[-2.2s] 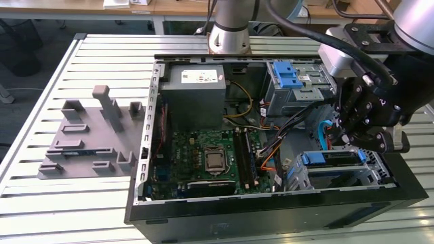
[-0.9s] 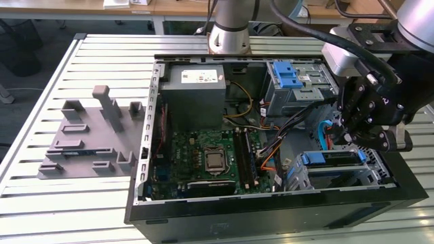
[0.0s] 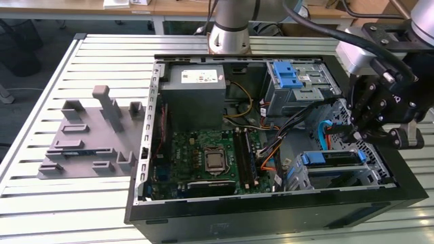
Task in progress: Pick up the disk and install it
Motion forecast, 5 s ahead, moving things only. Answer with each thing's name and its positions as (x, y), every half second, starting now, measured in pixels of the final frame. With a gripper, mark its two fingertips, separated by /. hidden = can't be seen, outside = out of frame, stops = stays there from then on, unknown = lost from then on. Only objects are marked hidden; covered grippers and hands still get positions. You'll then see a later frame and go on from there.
gripper: (349, 138)/(349, 139) (352, 138)/(352, 138) (352, 138)/(352, 138) (353, 138)/(353, 138) (354, 138)/(354, 138) (354, 135)/(354, 136) (354, 133)/(354, 133) (354, 132)/(354, 132) (355, 132)/(355, 132) (358, 132)/(358, 132) (355, 129)/(356, 129)

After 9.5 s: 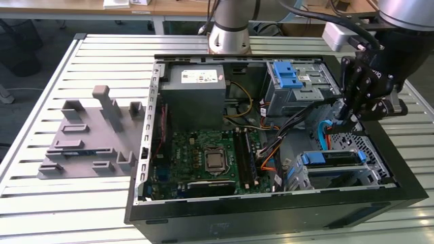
black SATA power connector: (342, 128) (342, 128) (342, 128) (342, 128) (342, 128) (342, 129) (342, 133) (343, 136) stops
gripper: (346, 120)/(348, 124) (344, 121)/(348, 127) (343, 123)/(346, 129) (343, 124)/(346, 129) (344, 125)/(346, 128) (343, 127)/(345, 130) (344, 133)/(345, 136) stops

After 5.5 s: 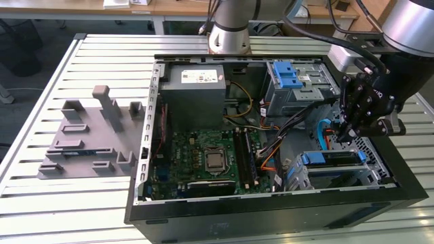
black SATA power connector: (344, 138) (344, 138) (345, 142) (346, 145) (347, 146) (347, 148) (347, 150) stops
gripper: (344, 136)/(346, 139) (344, 136)/(346, 139) (346, 139)/(347, 142) (346, 142)/(348, 145) (346, 144)/(348, 147) (347, 146)/(349, 149) stops

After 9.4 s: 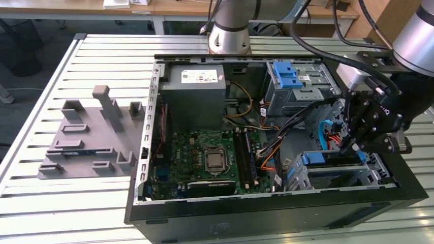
black SATA power connector: (348, 153) (348, 153) (348, 153) (348, 154) (348, 154) (347, 155) (347, 155) (349, 153) (351, 150) (352, 147) (353, 146)

